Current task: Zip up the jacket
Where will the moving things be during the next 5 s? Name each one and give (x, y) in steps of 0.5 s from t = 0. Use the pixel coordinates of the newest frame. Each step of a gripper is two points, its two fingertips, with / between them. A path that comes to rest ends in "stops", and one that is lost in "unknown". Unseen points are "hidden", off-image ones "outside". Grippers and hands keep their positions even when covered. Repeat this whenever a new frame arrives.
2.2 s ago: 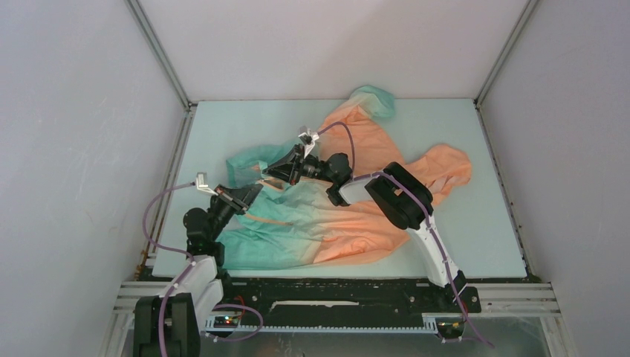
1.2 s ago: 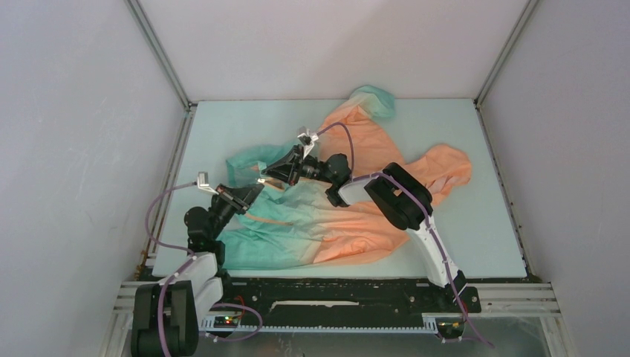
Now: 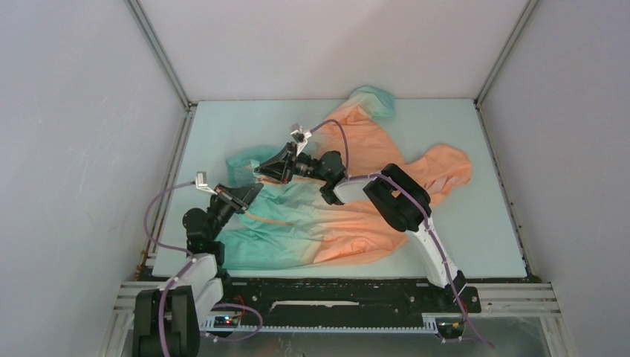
robot's left gripper: (261, 183)/(261, 183) (260, 183)/(260, 183) (257, 185)/(257, 185) (256, 184)/(256, 184) (253, 199)/(261, 194) (226, 168)/(237, 157) (236, 162)/(243, 151) (245, 163)/(248, 159) (248, 171)/(248, 171) (252, 178)/(252, 178) (252, 179)/(252, 179)
robot's right gripper: (254, 169)/(254, 169) (252, 168)/(252, 168) (246, 170)/(246, 170) (243, 170)/(243, 170) (245, 162)/(245, 162) (245, 162)/(245, 162) (244, 165)/(244, 165) (244, 167)/(244, 167) (250, 174)/(259, 162) (251, 195)/(273, 183) (252, 193)/(275, 180)

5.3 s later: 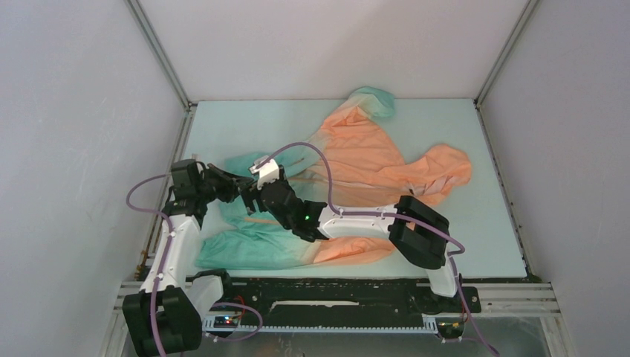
robot's right gripper: (244, 193)/(267, 180) (245, 192)/(265, 181) (250, 194)/(270, 183) (253, 196)/(272, 186) (262, 204)/(279, 192) (268, 198)/(273, 191) (259, 203)/(261, 199) (258, 207)/(261, 203) (255, 208)/(257, 205) stops

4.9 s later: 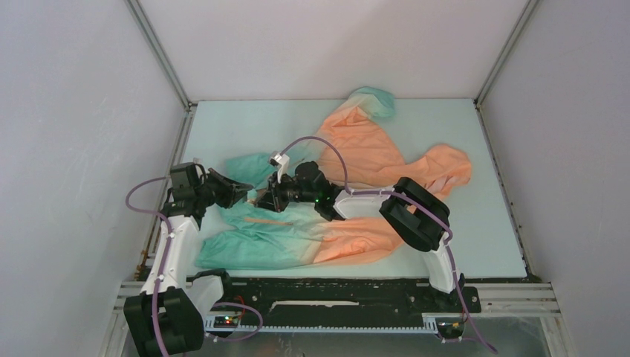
robot's left gripper: (251, 186)/(251, 186) (248, 188)/(250, 185) (245, 195)/(250, 187) (246, 194)/(246, 194) (241, 196)/(241, 196) (243, 195)/(243, 195) (238, 204)/(246, 194) (244, 203)/(248, 197) (248, 196)/(248, 196) (245, 198)/(245, 198) (222, 186)/(222, 186)
robot's right gripper: (254, 205)/(255, 204) (254, 206)/(254, 206) (254, 206)/(254, 206) (254, 206)/(254, 206) (256, 200)/(256, 200) (260, 203)/(260, 203) (259, 204)/(259, 204) (258, 205)/(258, 205) (258, 202)/(258, 202) (266, 197)/(266, 197) (312, 188)/(312, 188)

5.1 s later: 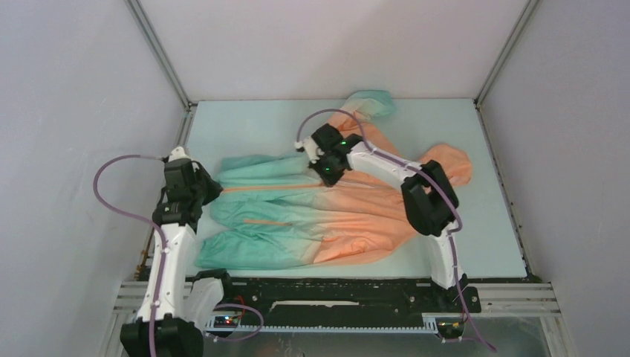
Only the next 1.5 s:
robot's left gripper: (217, 185)/(217, 185) (203, 188)/(203, 188) (193, 191)/(203, 180) (194, 165)/(217, 150)
robot's right gripper: (328, 185)/(328, 185) (413, 184)/(413, 184) (412, 178)/(431, 171) (406, 153)/(442, 147)

